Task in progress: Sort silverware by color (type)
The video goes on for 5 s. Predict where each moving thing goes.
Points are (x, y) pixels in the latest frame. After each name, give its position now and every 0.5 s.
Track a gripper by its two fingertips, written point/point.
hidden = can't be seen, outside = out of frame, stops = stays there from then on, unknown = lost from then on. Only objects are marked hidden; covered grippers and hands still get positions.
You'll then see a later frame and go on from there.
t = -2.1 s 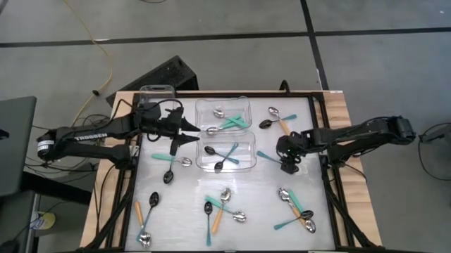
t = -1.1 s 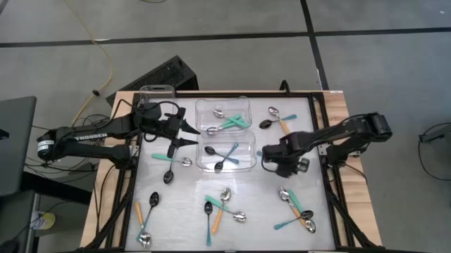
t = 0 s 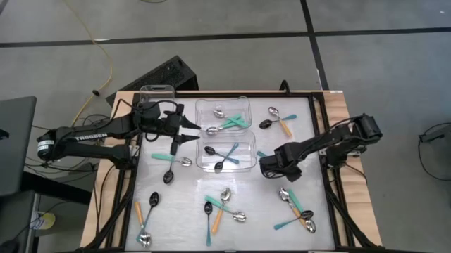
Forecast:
black spoon with blue handle: (278, 161) (278, 161) (289, 168) (267, 161) (240, 149) (230, 150) (228, 152) stops
robot's left gripper: (201, 129)/(200, 137) (201, 128)/(200, 136) (201, 128)/(200, 136) (201, 127)/(200, 135) (196, 134)/(194, 141) (191, 135)/(190, 142) (189, 137)/(189, 143) (173, 143)/(177, 148) (172, 148)/(176, 151) (174, 142)/(179, 146) (177, 145)/(181, 150)
robot's right gripper: (284, 161)/(278, 165) (281, 165)/(278, 168) (286, 175)/(286, 176) (273, 178)/(273, 178) (236, 147)/(236, 146) (225, 150)/(225, 149) (232, 149)/(232, 143) (253, 154)/(252, 147) (262, 160)/(261, 153) stops

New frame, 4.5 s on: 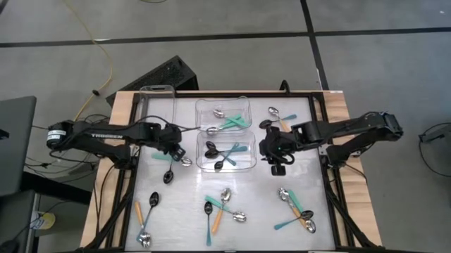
black spoon with blue handle: (171, 165) (171, 165) (171, 165) (171, 165) (172, 163) (173, 162) (175, 162) (175, 162) (175, 162) (177, 161) (186, 152)
robot's left gripper: (174, 143)/(179, 147) (177, 144)/(182, 149) (172, 153)/(176, 158) (172, 154)/(176, 159) (177, 157)/(177, 157) (180, 156)/(180, 156) (182, 150)/(182, 150) (173, 165)/(174, 167) (172, 164)/(176, 170) (177, 163)/(177, 163) (178, 150)/(178, 150)

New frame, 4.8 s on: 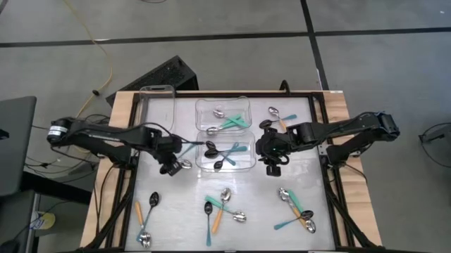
black spoon with blue handle: (177, 157) (199, 143) (215, 148) (224, 154) stops
silver spoon with orange handle: (293, 207) (293, 207) (293, 207) (293, 207) (293, 207) hidden hidden hidden hidden (262, 170) (244, 159)
robot's left gripper: (176, 160)/(176, 160) (202, 140)/(202, 140) (225, 153)/(225, 153) (221, 145)/(220, 150) (211, 138)/(211, 143) (206, 137)/(205, 143) (209, 138)/(208, 144) (210, 138)/(209, 143) (209, 136)/(208, 142) (210, 151)/(208, 156) (226, 160)/(223, 167)
robot's right gripper: (259, 161)/(258, 154) (259, 161)/(259, 154) (270, 161)/(270, 155) (279, 179)/(280, 173) (284, 212)/(288, 207) (287, 214)/(291, 209) (290, 211)/(295, 206) (288, 210)/(292, 205) (280, 198)/(281, 196) (259, 165)/(260, 164) (235, 155)/(236, 153)

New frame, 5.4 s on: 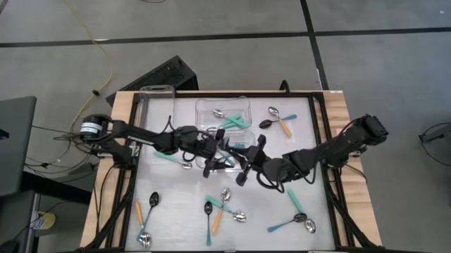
silver spoon with orange handle: (230, 150) (228, 152) (227, 153) hidden hidden (161, 100) (163, 113) (163, 118) stops
robot's left gripper: (238, 155)/(234, 168) (240, 153)/(237, 164) (237, 161)/(237, 163) (230, 147)/(229, 150) (166, 106)/(167, 108) (161, 116)/(163, 117) (155, 115)/(163, 120) (170, 116)/(173, 123) (197, 140)/(193, 153) (207, 153)/(201, 165) (209, 149)/(204, 162)
robot's right gripper: (230, 149)/(231, 147) (228, 153)/(229, 151) (228, 154)/(229, 151) (232, 159)/(238, 147) (246, 164)/(252, 151) (247, 181)/(252, 167) (248, 184)/(253, 170) (250, 181)/(255, 168) (251, 185)/(255, 172) (257, 201)/(260, 189) (275, 218)/(277, 205)

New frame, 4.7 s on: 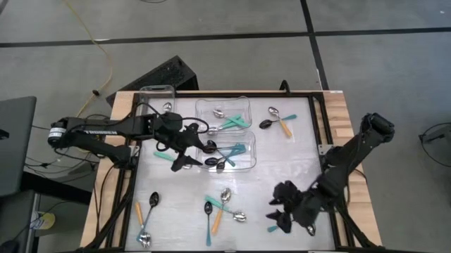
black spoon with blue handle: (288, 223) (288, 223) (288, 223) (288, 223) (282, 212) (262, 189) (240, 164) (227, 149) stops
robot's left gripper: (207, 152)/(202, 165) (210, 148)/(204, 162) (211, 140)/(206, 154) (209, 143)/(204, 157) (204, 145)/(199, 158) (201, 149)/(195, 162) (201, 149)/(194, 162) (201, 149)/(195, 162) (202, 146)/(197, 160) (199, 180)/(193, 194) (183, 212)/(182, 226)
robot's right gripper: (265, 215)/(268, 203) (281, 220)/(282, 206) (287, 233)/(283, 219) (290, 230)/(287, 219) (285, 216)/(285, 216) (256, 181)/(256, 180) (223, 150)/(223, 149) (227, 148)/(227, 145) (244, 171)/(244, 165) (247, 224)/(246, 217) (256, 248)/(255, 242)

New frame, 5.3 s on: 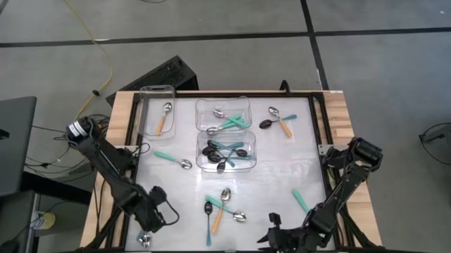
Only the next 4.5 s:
black spoon with blue handle: (148, 215) (149, 216) (149, 216) (158, 208) (179, 189) (208, 162) (222, 152) (228, 162) stops
silver spoon with orange handle: (142, 224) (142, 224) (142, 224) (143, 222) (140, 215) stops
robot's left gripper: (153, 207)/(160, 218) (148, 210)/(156, 220) (153, 212)/(157, 217) (166, 199)/(166, 199) (184, 183)/(184, 183) (217, 152)/(217, 152) (226, 149)/(226, 149) (227, 144)/(228, 149) (214, 145)/(214, 151) (207, 143)/(206, 149)
robot's right gripper: (258, 249)/(257, 243) (258, 249)/(257, 242) (258, 249)/(257, 243) (259, 252)/(258, 246) (257, 251)/(257, 244) (251, 243)/(251, 237) (246, 236)/(245, 230) (249, 238)/(249, 231) (250, 235)/(249, 229) (253, 210)/(252, 204)

